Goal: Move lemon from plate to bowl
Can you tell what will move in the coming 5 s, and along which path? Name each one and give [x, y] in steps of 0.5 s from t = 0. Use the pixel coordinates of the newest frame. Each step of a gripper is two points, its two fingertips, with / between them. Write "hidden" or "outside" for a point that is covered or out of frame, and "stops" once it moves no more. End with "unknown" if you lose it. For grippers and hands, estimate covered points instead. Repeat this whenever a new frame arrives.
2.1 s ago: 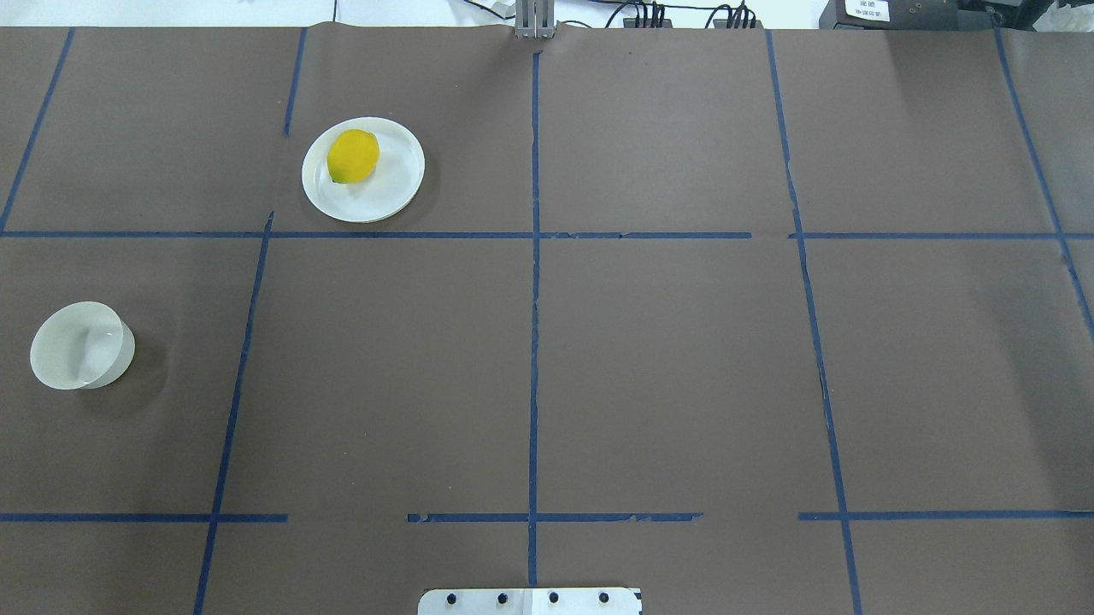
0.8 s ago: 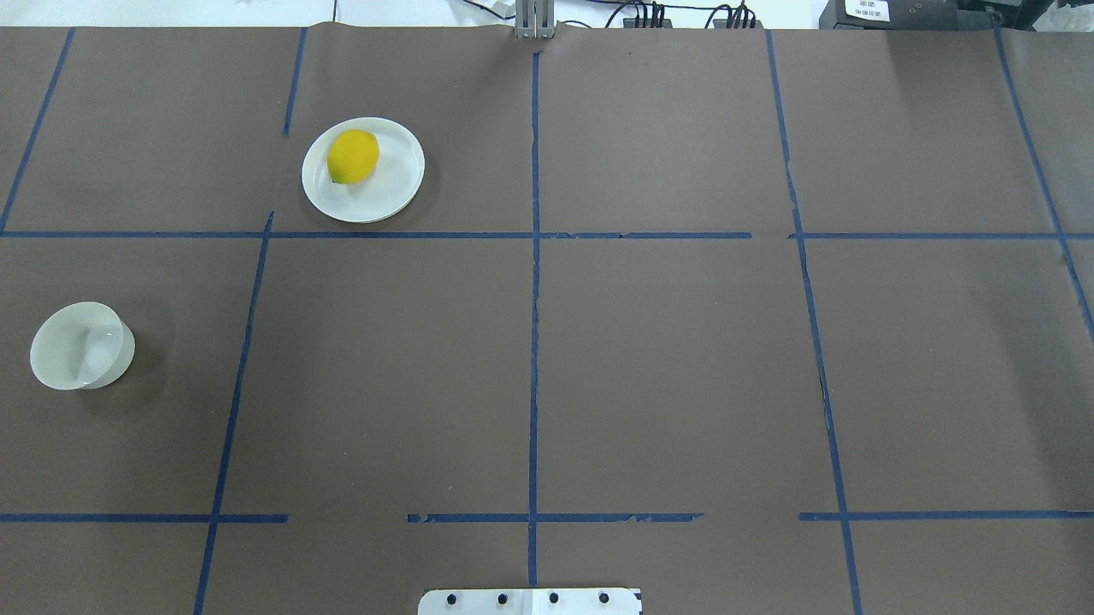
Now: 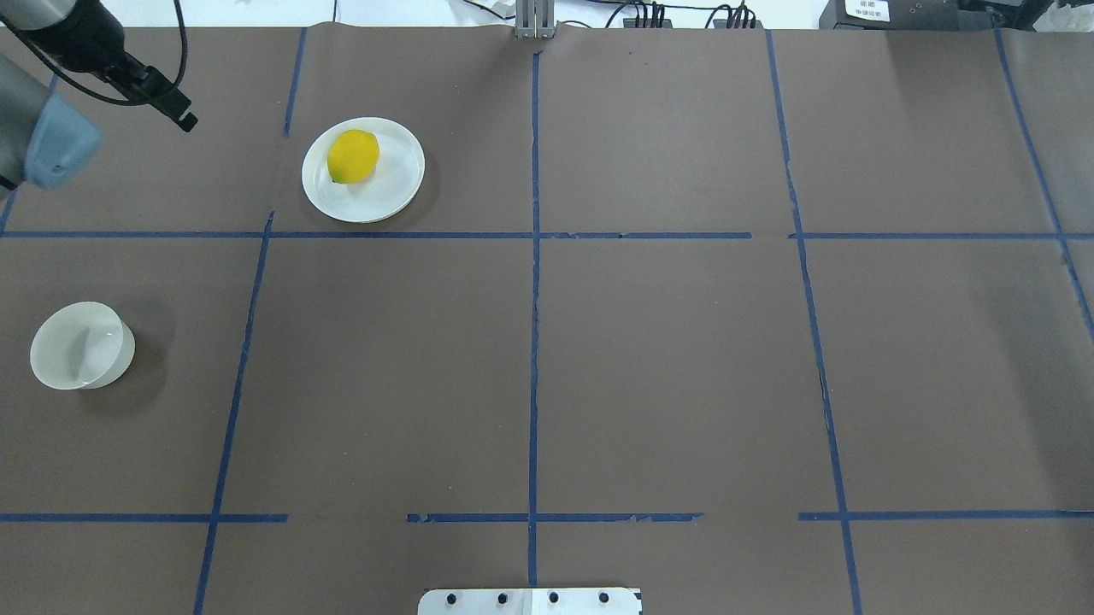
yellow lemon: [352, 155] [352, 155] [352, 155] [352, 155] [352, 157] [347, 153] [338, 145] [290, 148] [190, 193] [97, 262] [40, 308]
black robot gripper: [190, 128]/[178, 116] [293, 121]/[281, 109] [343, 134]/[330, 121] [366, 150]/[348, 134] [378, 161]/[348, 143] [375, 159]/[342, 141] [365, 150]/[333, 133] [316, 152]/[283, 135] [220, 195]/[182, 178] [131, 259]/[88, 247] [78, 303]/[32, 294]

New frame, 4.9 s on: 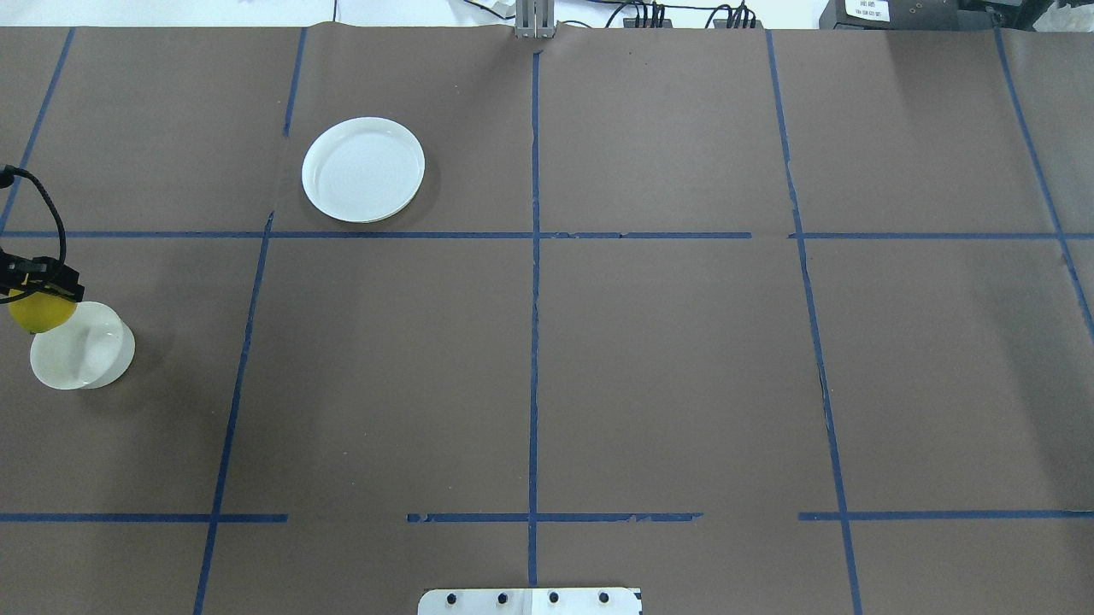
yellow lemon: [41, 306] [39, 313] [41, 327] [49, 337] [60, 348] stops
black robot gripper: [79, 301]/[32, 292] [75, 307]/[30, 298] [77, 321]/[33, 312] [83, 331]/[40, 322] [92, 336]/[49, 328] [98, 345]/[54, 333] [36, 306]/[15, 294] outside outside outside outside

